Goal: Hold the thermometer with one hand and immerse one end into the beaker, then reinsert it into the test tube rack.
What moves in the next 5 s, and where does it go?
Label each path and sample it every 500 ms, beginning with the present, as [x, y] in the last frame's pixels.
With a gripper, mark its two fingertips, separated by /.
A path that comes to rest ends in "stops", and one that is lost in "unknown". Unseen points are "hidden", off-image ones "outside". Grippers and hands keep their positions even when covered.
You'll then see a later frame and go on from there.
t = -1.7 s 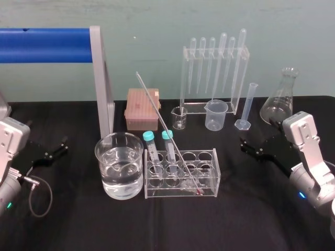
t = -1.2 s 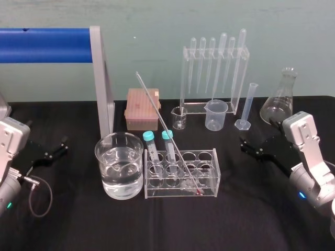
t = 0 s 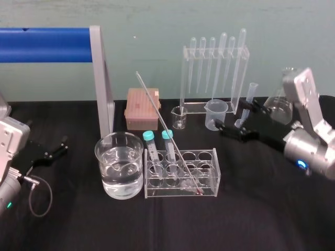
glass thermometer: [169, 133] [169, 133] [169, 133] [169, 133] [169, 133] [169, 133] [169, 118] [171, 90] [158, 74] [131, 88] [104, 102]
robot's right gripper: [215, 119]/[238, 102] [159, 114]/[177, 92] [136, 114]/[156, 95] [136, 116]/[155, 97] [138, 113]/[152, 100] [145, 108]/[149, 104] [147, 104]/[149, 103] [158, 64]/[159, 62] outside [84, 26]/[86, 24] [86, 79]/[88, 77]

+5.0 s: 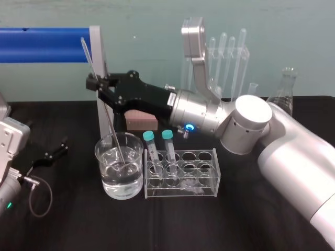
glass thermometer: [104, 102] [109, 117] [110, 121] [111, 120] [112, 121] [113, 122] [113, 122] [112, 123] stops
robot's right gripper: [86, 79]/[88, 77] [92, 93]/[93, 91] [92, 93]/[93, 91] [94, 93]/[95, 91] [93, 93]/[95, 92] [94, 95]/[96, 93] [95, 95]/[97, 93] [94, 96]/[96, 94] stops

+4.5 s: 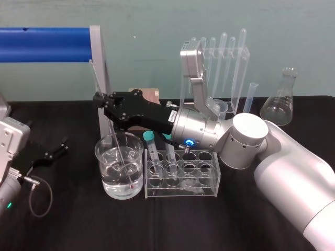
glass thermometer: [111, 124] [111, 124] [111, 125] [111, 125] [115, 114] [123, 85] [131, 55] [142, 49] [156, 76] [171, 104] [175, 124]
robot's right gripper: [93, 98]/[94, 96] [93, 98]/[95, 96] [93, 99]/[94, 97] [93, 100]/[94, 98] [94, 100]/[95, 98] [94, 99]/[96, 97] [95, 49]/[96, 47] outside [179, 61]/[181, 59] [169, 78]/[170, 76] [158, 97]/[159, 96]

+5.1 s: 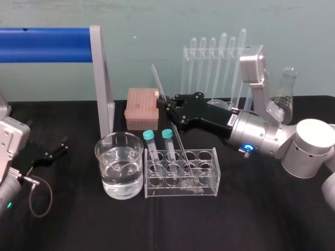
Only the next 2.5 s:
glass thermometer: [175, 127] [173, 130] [169, 133] stops
robot's right gripper: [157, 100]/[158, 98] [154, 104]/[155, 102] [152, 105]/[156, 101] [147, 110]/[158, 95] [211, 86]/[234, 73] [229, 127]/[253, 116]

